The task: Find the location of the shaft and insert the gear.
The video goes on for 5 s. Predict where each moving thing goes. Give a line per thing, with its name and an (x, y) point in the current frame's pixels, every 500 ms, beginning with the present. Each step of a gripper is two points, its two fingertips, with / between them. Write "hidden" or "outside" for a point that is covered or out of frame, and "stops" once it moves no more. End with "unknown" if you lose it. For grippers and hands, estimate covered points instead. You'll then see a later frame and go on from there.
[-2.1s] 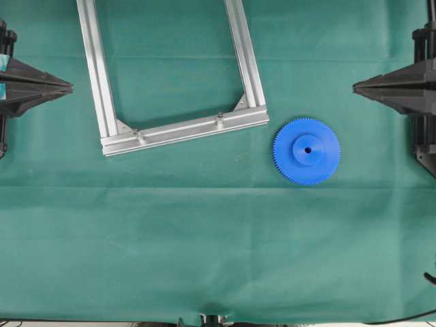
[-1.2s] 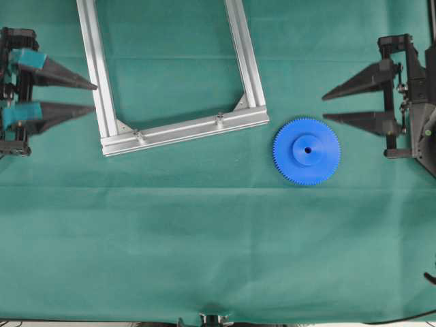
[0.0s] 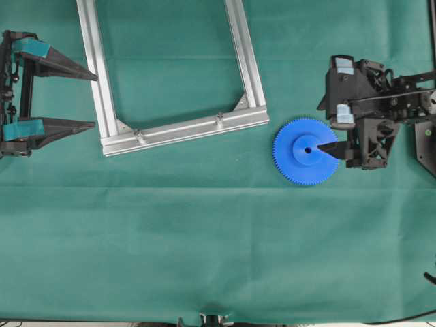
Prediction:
blue plastic gear: (307, 151) (307, 151) (307, 151) (307, 151) (306, 151) (307, 151) (308, 149) (299, 143) (284, 136) (250, 126) (244, 115)
right gripper: (317, 108)/(317, 146) (310, 121)/(310, 158) (307, 127)/(308, 162) (306, 131)/(307, 164) (305, 136)/(306, 167) (306, 137)/(305, 165) (308, 134)/(306, 163) (300, 128)/(297, 158) (286, 120)/(283, 151) (253, 109)/(248, 140) (248, 98)/(241, 127)

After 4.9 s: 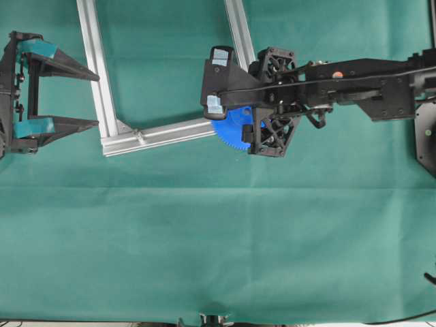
blue plastic gear: (245, 115) (238, 115) (220, 119) (216, 112) (213, 105) (223, 105) (219, 115) stops
right gripper: (249, 97)/(243, 127) (242, 98)/(236, 127) (223, 102)/(218, 132) (220, 95)/(215, 125) (216, 87)/(211, 118) (225, 87)/(220, 118) (222, 98)/(217, 129) (222, 99)/(216, 131) stops

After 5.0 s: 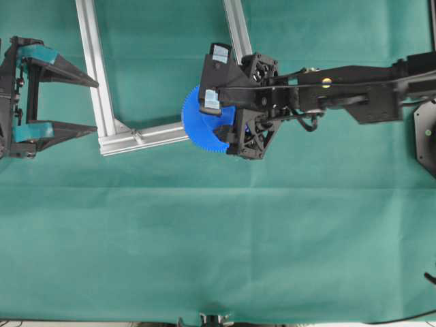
blue plastic gear: (217, 117) (235, 119) stops
aluminium frame with shafts: (170, 72) (183, 74) stops
right gripper: (221, 99)/(213, 131) (239, 101)/(232, 131) (239, 102)/(232, 131) (239, 99)/(231, 134) (239, 96)/(230, 133) (240, 91)/(231, 129) (240, 87)/(231, 125) (268, 78)/(264, 122) (286, 77)/(286, 122) (298, 87)/(299, 132) (304, 96)/(306, 138)

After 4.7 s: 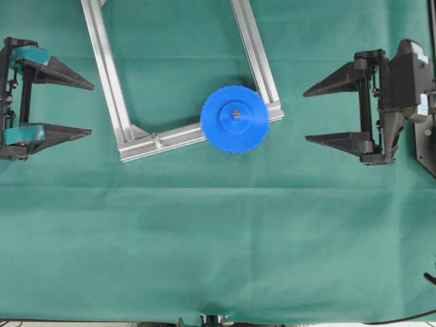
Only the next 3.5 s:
right gripper: (303, 95)/(305, 138) (305, 96)/(307, 139) (307, 98)/(309, 140) (309, 89)/(309, 130) (309, 80)/(309, 121) (308, 78)/(307, 119) (307, 76)/(305, 118) (305, 75)/(304, 117)

